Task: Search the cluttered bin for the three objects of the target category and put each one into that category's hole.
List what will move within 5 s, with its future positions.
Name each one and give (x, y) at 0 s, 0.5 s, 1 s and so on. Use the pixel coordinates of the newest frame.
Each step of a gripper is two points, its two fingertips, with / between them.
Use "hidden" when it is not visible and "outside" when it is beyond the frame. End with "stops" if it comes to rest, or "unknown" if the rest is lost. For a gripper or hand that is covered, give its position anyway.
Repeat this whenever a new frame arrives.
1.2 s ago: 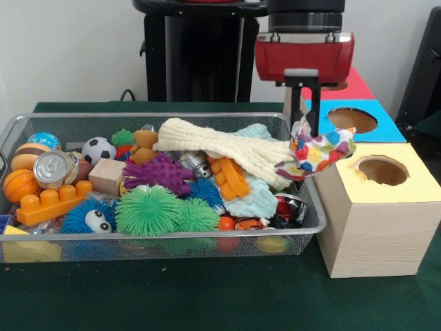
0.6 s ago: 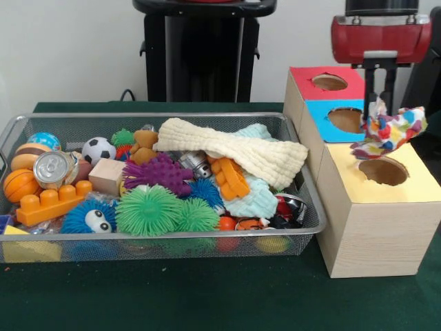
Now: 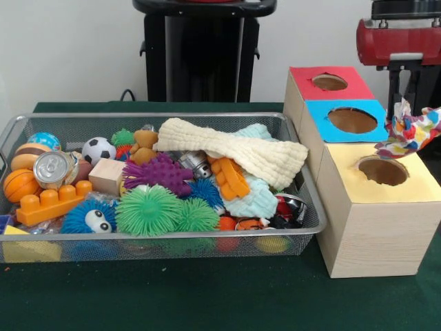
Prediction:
crumpled polka-dot paper: (411, 132) (403, 143) (396, 151) (392, 154) (396, 162) (399, 168) stops
gripper: (397, 120)/(397, 120) (391, 131)/(391, 131) (383, 143)/(383, 143) (380, 143)/(380, 143) (379, 143)/(371, 143) (390, 144)/(358, 143) (389, 147)/(356, 146) (381, 145)/(367, 144) (374, 145)/(374, 145) (370, 146)/(370, 146) (370, 148)/(370, 148)

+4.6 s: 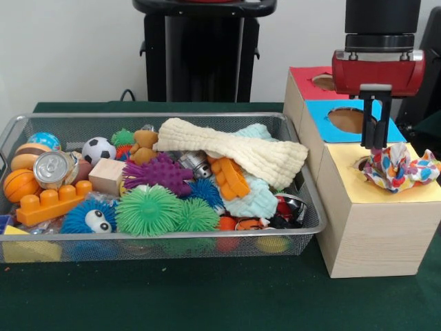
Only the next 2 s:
gripper: (369, 147)/(369, 147) (370, 148)/(370, 148) (376, 140)/(376, 140) (383, 121)/(383, 121) (405, 116)/(405, 116)

